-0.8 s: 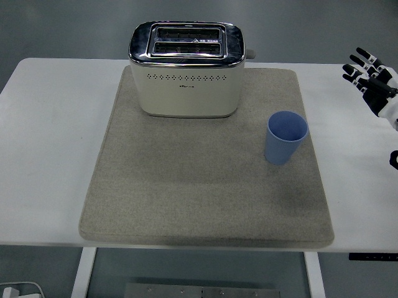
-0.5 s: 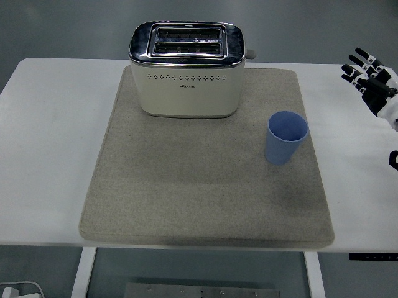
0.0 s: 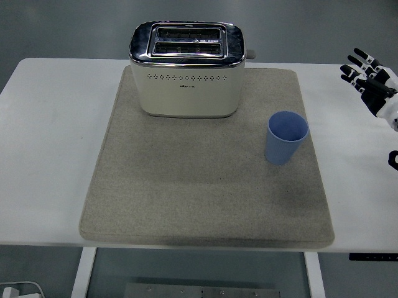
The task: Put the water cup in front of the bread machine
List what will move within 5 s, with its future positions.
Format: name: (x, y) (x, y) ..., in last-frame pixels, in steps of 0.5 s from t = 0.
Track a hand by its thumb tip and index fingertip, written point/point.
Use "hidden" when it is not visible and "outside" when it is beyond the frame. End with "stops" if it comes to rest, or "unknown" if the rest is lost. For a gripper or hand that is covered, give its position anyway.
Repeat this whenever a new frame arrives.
black and white robot hand: (341, 76)/(354, 50) (352, 65)/(365, 38) (345, 69)/(358, 38) (349, 95)/(358, 57) (348, 134)/(352, 93) (326, 154)/(330, 113) (305, 156)/(310, 114) (287, 155)/(292, 111) (275, 151)/(279, 109) (270, 151)/(277, 113) (271, 149)/(281, 114)

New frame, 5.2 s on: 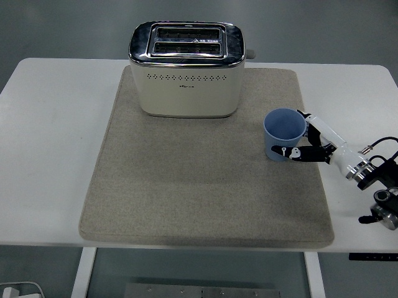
blue plastic cup: (284, 133) (269, 128) (232, 126) (203, 131) (194, 126) stops
black and white robot hand: (272, 148)/(282, 113) (257, 143)/(267, 107) (222, 141)/(231, 104) (193, 144)/(202, 109) (183, 137)/(193, 105) (182, 136)/(191, 103) (182, 137)/(189, 100) (182, 138)/(187, 97) (182, 138)/(187, 98) (186, 137)/(190, 97) (195, 135)/(199, 94)

